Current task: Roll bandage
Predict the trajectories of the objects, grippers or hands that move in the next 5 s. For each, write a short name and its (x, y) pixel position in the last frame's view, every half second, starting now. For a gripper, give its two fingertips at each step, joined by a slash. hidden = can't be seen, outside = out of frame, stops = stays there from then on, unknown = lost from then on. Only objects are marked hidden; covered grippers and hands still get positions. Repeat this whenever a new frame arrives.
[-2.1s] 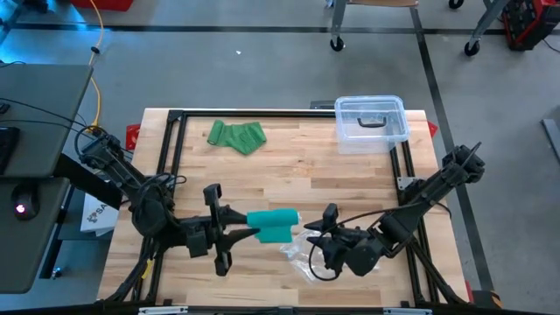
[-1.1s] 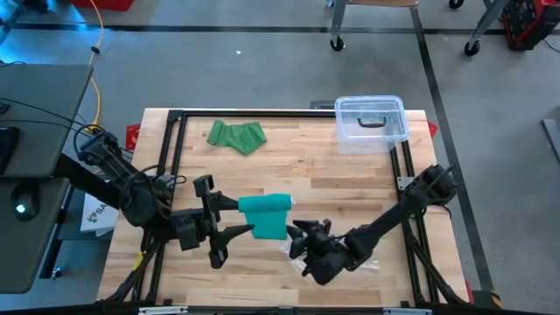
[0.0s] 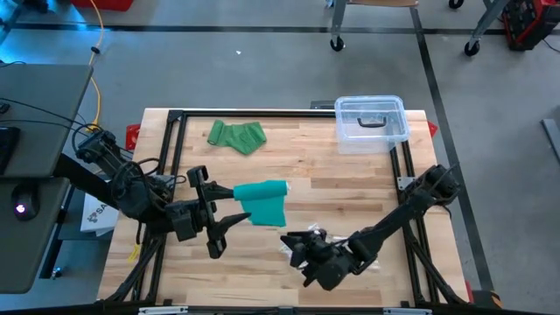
teal bandage roll: (263, 201) (262, 199) (262, 198) (262, 198) (263, 201) (263, 200) (263, 198) (264, 195) (264, 190) stops
robot's left gripper: (247, 194)/(252, 212) (247, 193)/(252, 212) (248, 192)/(253, 210) (248, 192)/(253, 210) (248, 193)/(253, 211) (248, 193)/(253, 211) (248, 191)/(253, 209) (250, 185)/(256, 202) stops
robot's right gripper: (286, 234)/(280, 237) (292, 218)/(279, 224) (282, 213)/(271, 218) (288, 227)/(278, 226) (301, 228)/(298, 213) (290, 226)/(287, 210) (291, 238)/(286, 222) (303, 219)/(294, 221) (289, 212)/(283, 221) (283, 203)/(278, 212) (280, 217)/(278, 223)

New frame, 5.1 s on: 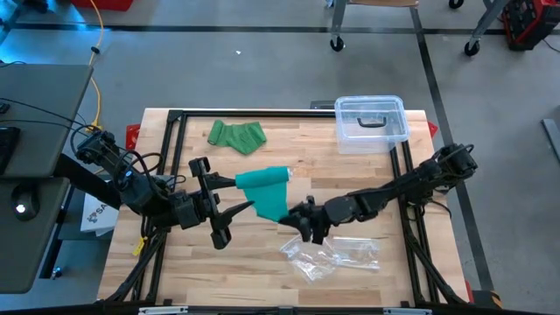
teal bandage roll: (265, 191) (268, 200) (276, 215) (286, 216) (295, 210) (304, 200) (305, 204) (295, 211) (286, 209) stops
robot's left gripper: (249, 182)/(255, 200) (251, 182)/(257, 199) (258, 194)/(261, 210) (270, 202)/(270, 218) (284, 193)/(283, 208) (293, 201)/(292, 211) (291, 189)/(292, 196) (268, 184)/(269, 190) (265, 186)/(266, 195) (269, 192)/(269, 210) (268, 191)/(268, 215)
robot's right gripper: (280, 216)/(278, 220) (283, 232)/(283, 232) (297, 244)/(297, 244) (305, 229)/(305, 229) (324, 211)/(324, 211) (324, 192)/(324, 192) (327, 222)/(327, 222) (324, 226)/(324, 226) (314, 222)/(314, 222) (316, 214)/(316, 214) (313, 213)/(313, 213)

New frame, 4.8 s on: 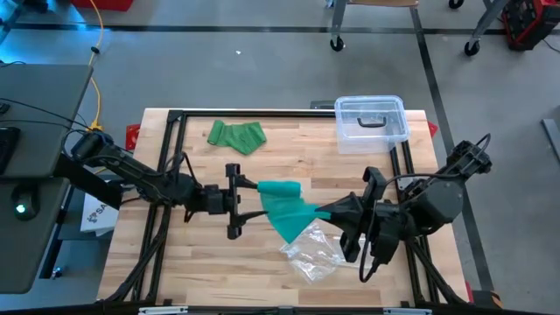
teal bandage roll: (286, 207) (283, 205) (282, 187) (294, 178) (291, 178) (291, 183) (288, 175) (285, 178) (279, 197) (273, 216) (274, 215)
robot's left gripper: (268, 189)/(268, 212) (262, 187)/(262, 212) (263, 182)/(264, 205) (273, 187)/(274, 208) (276, 181)/(280, 201) (278, 191)/(279, 193) (279, 207)/(279, 207) (267, 241)/(267, 242) (254, 220)/(254, 220) (254, 214)/(254, 215) (257, 207)/(257, 207)
robot's right gripper: (315, 213)/(315, 213) (312, 207)/(312, 207) (311, 182)/(311, 182) (319, 170)/(319, 170) (308, 178)/(308, 178) (309, 177)/(309, 177) (298, 133)/(298, 133) (287, 118)/(287, 118) (286, 181)/(286, 181) (291, 227)/(291, 227) (294, 236)/(293, 234)

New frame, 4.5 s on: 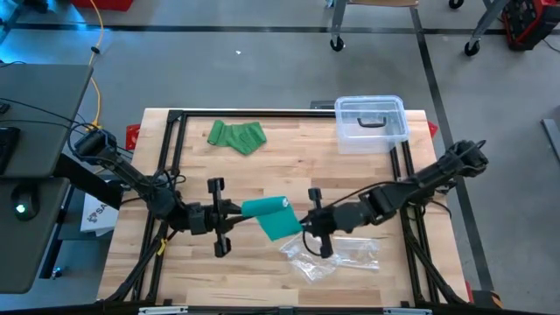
robot's left gripper: (254, 214)/(254, 215) (257, 207)/(257, 207) (258, 212)/(258, 213) (260, 218)/(260, 218) (263, 216)/(263, 219) (263, 211)/(263, 225) (262, 210)/(262, 224) (265, 209)/(266, 223) (267, 212)/(268, 227) (269, 212)/(269, 222) (269, 213)/(269, 220)
robot's right gripper: (291, 227)/(291, 227) (294, 236)/(293, 234) (307, 221)/(305, 202) (300, 229)/(297, 209) (294, 235)/(290, 216) (295, 240)/(291, 221) (302, 227)/(303, 208) (294, 221)/(296, 204) (291, 215)/(291, 214) (290, 217)/(290, 215) (292, 221)/(292, 209)

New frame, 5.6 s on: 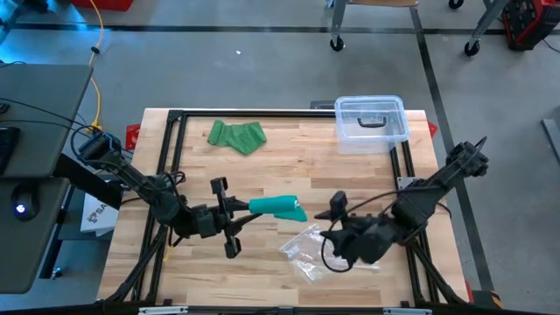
teal bandage roll: (277, 207) (277, 207) (276, 206) (279, 212) (288, 222) (294, 217) (297, 213) (297, 222) (295, 223) (292, 211) (288, 199)
robot's left gripper: (262, 208)/(263, 213) (261, 206)/(262, 212) (261, 206)/(262, 211) (261, 202)/(264, 211) (274, 203)/(275, 224) (280, 207)/(281, 228) (285, 196)/(292, 216) (280, 197)/(288, 218) (285, 191)/(292, 212) (285, 190)/(292, 209) (289, 199)/(295, 217)
robot's right gripper: (320, 232)/(315, 218) (312, 216)/(301, 222) (293, 211)/(286, 216) (287, 228)/(286, 228) (292, 240)/(292, 240) (294, 221)/(294, 221) (292, 229)/(292, 229) (302, 246)/(302, 246) (292, 238)/(292, 238) (287, 219)/(287, 219) (286, 181)/(286, 181)

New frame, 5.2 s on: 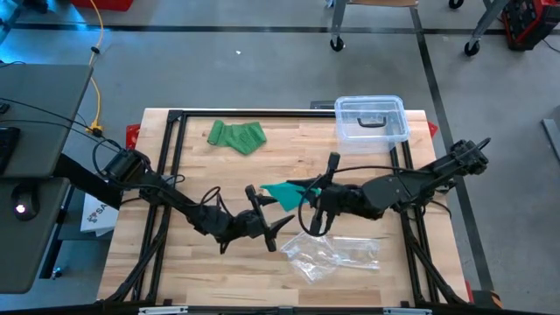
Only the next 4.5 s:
teal bandage roll: (287, 194) (295, 186) (297, 187) (300, 197) (301, 205) (298, 208) (293, 200) (286, 192) (291, 192) (295, 206)
robot's left gripper: (288, 197)/(295, 214) (290, 188)/(296, 199) (289, 181)/(294, 189) (291, 178)/(296, 186) (290, 174)/(297, 187) (289, 174)/(295, 182) (293, 181)/(293, 182) (295, 190)/(295, 190) (292, 222)/(292, 222) (290, 243)/(290, 243)
robot's right gripper: (286, 182)/(286, 182) (287, 189)/(287, 189) (288, 197)/(288, 197) (287, 215)/(287, 215) (291, 239)/(291, 239) (285, 233)/(285, 233) (281, 220)/(281, 220) (272, 189)/(272, 189) (276, 154)/(276, 154) (278, 174)/(279, 166)

